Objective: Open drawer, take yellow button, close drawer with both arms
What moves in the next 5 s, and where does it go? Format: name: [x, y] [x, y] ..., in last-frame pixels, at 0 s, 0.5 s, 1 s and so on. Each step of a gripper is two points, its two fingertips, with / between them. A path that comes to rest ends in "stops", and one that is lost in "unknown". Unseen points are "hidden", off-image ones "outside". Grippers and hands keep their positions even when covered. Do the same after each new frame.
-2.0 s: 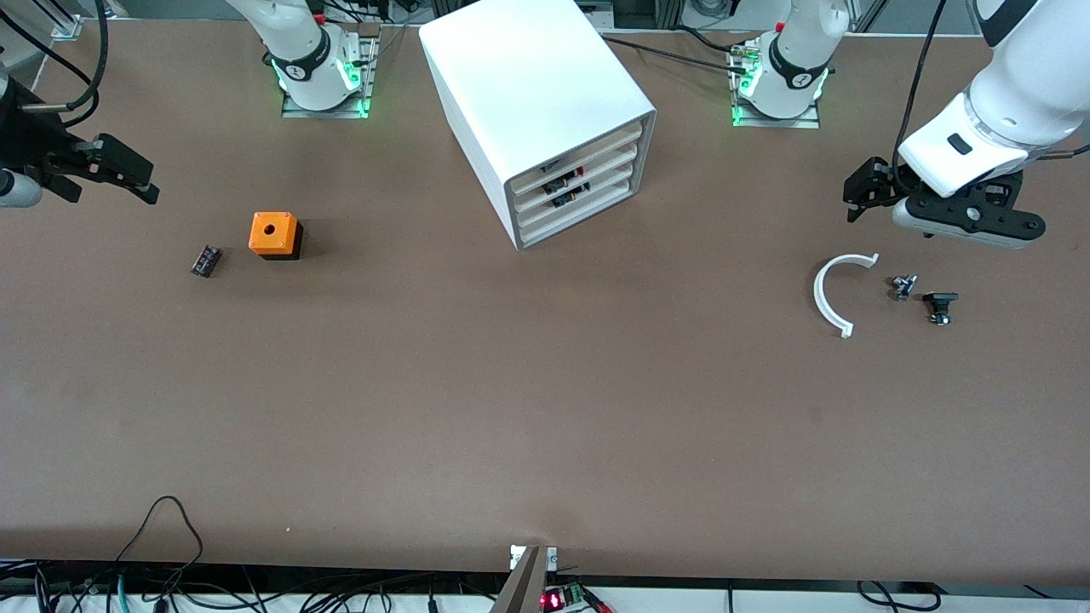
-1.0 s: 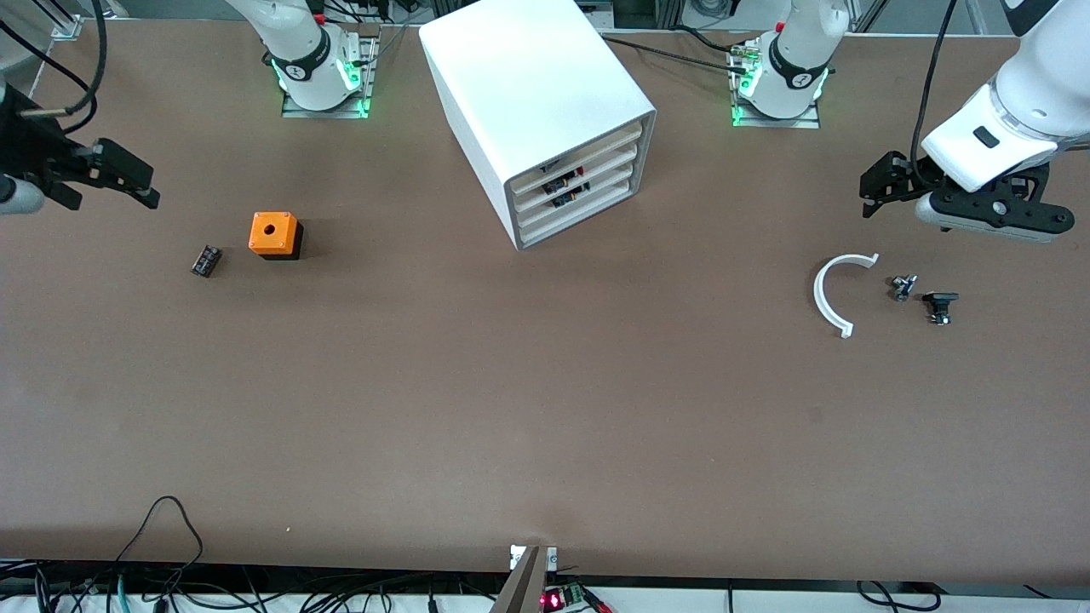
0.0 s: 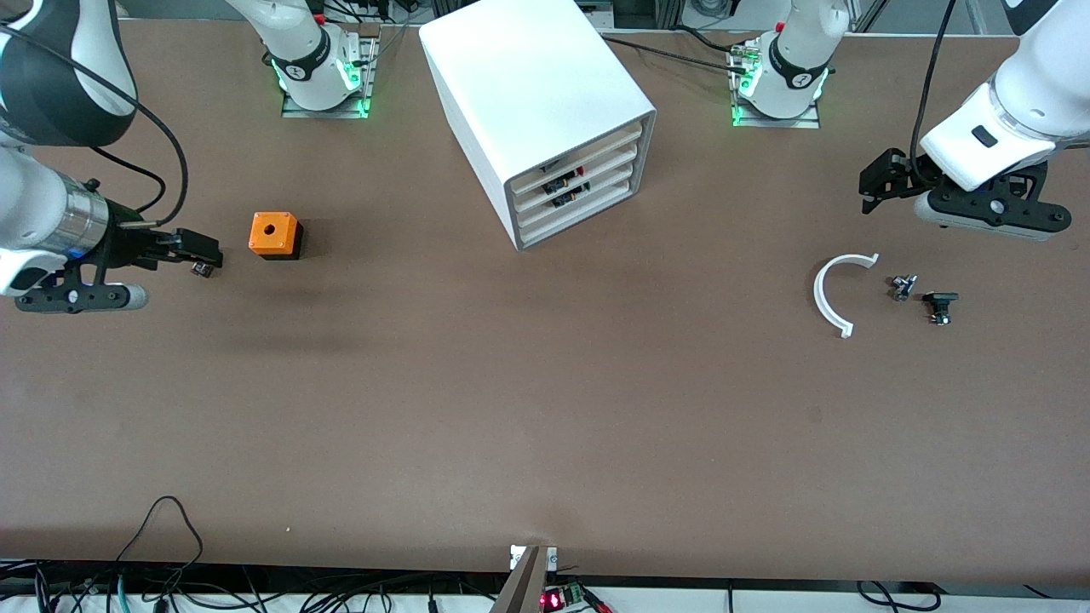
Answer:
white drawer: [552, 107] [552, 107] [552, 107] [552, 107] [552, 107] [552, 107] [552, 107] [552, 107] [562, 123] [588, 165] [608, 199]
yellow-capped push button: hidden hidden hidden hidden hidden hidden hidden hidden hidden [595, 203] [617, 238]
robot's left gripper: [866, 208]/[937, 221] [852, 198]/[921, 212] [851, 199]/[920, 214] [840, 194]/[907, 210] [727, 158]/[764, 189] [651, 181]/[668, 214] [629, 161]/[631, 183] [606, 141]/[609, 158] [599, 143]/[600, 147] [642, 199]/[643, 203] [662, 231]/[663, 239]
robot's right gripper: [158, 264]/[217, 262] [189, 272]/[247, 269] [223, 268]/[280, 274] [274, 259]/[328, 276] [315, 255]/[364, 278] [339, 258]/[384, 286] [351, 272]/[392, 307] [371, 290]/[404, 332] [402, 290]/[425, 339] [459, 278]/[475, 330] [537, 247]/[557, 296]

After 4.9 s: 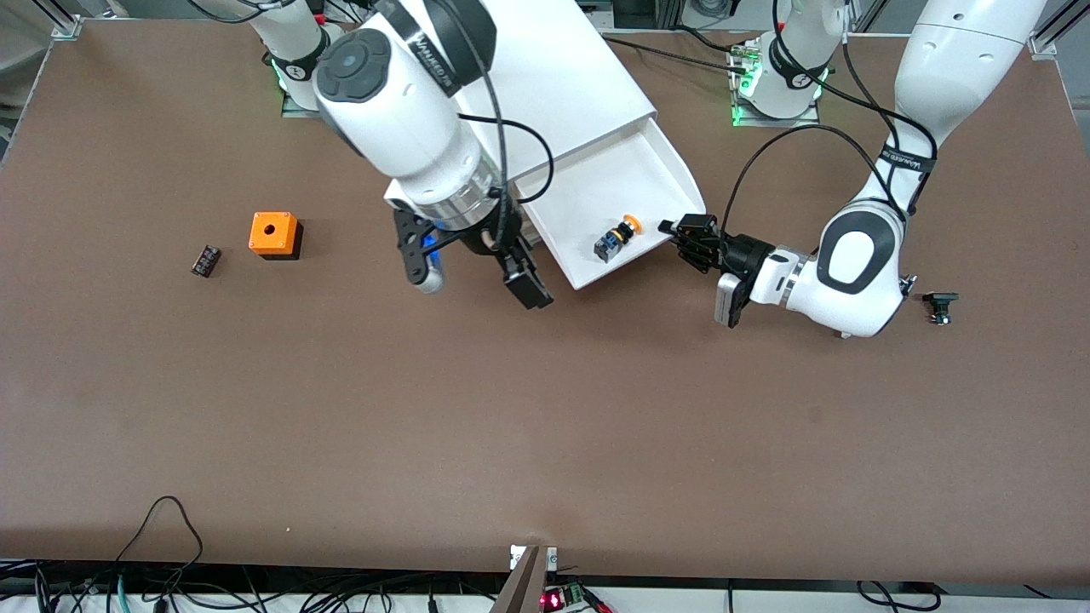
white drawer: [608, 199] [608, 199] [608, 199] [608, 199] [608, 199] [608, 199] [608, 199] [598, 184] [585, 162] [573, 143] [562, 124]
yellow-capped push button: [617, 238] [617, 238] [617, 238] [617, 238] [617, 238] [539, 258] [400, 303] [315, 334] [254, 357] [261, 352] [270, 347]
robot's left gripper: [659, 226]/[659, 230] [689, 219]/[697, 243] [738, 230]/[774, 250] [780, 259]/[836, 280] [776, 291]/[833, 307] [754, 309]/[807, 302] [679, 312]/[727, 293] [625, 275]/[670, 252] [600, 236]/[645, 215] [582, 209]/[628, 189] [565, 185]/[611, 169]
robot's right gripper: [527, 253]/[546, 302] [577, 226]/[603, 268] [589, 223]/[617, 263] [597, 225]/[625, 260] [604, 238]/[616, 250] [545, 253]/[561, 263] [380, 313]/[400, 317] [269, 364]/[289, 363] [243, 366]/[260, 364] [257, 346]/[274, 346] [231, 355]/[273, 353]

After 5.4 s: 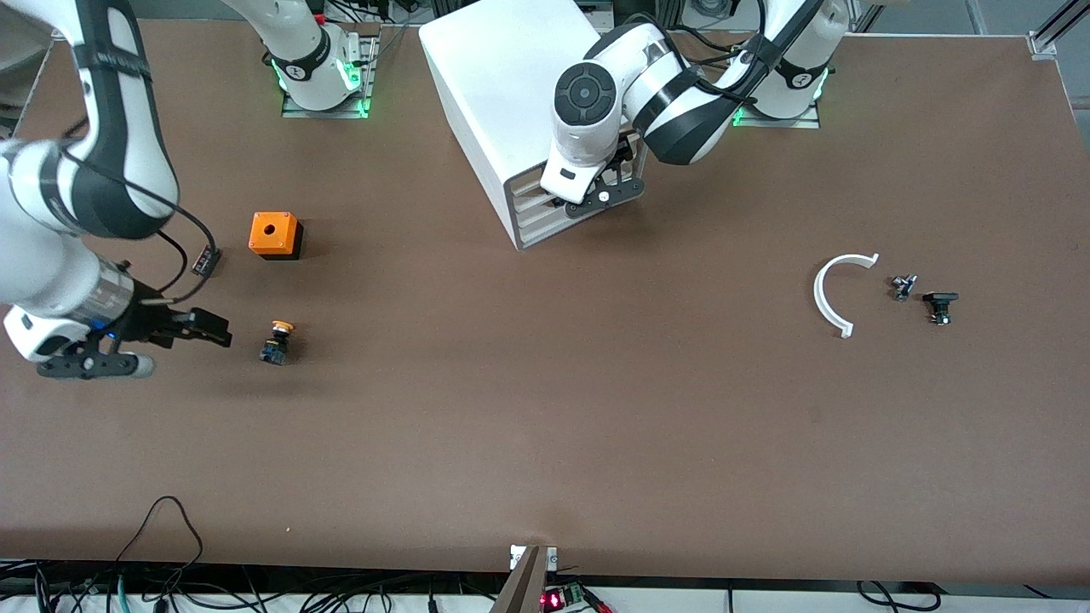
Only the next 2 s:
robot's left gripper: [564, 183]/[610, 167] [600, 205]/[650, 187] [703, 251]/[766, 247] [829, 249]/[899, 256] [885, 230]/[952, 240]
robot's right gripper: [173, 343]/[226, 342] [147, 293]/[205, 291] [128, 216]/[198, 215] [108, 205]/[175, 203] [95, 194]/[165, 194]

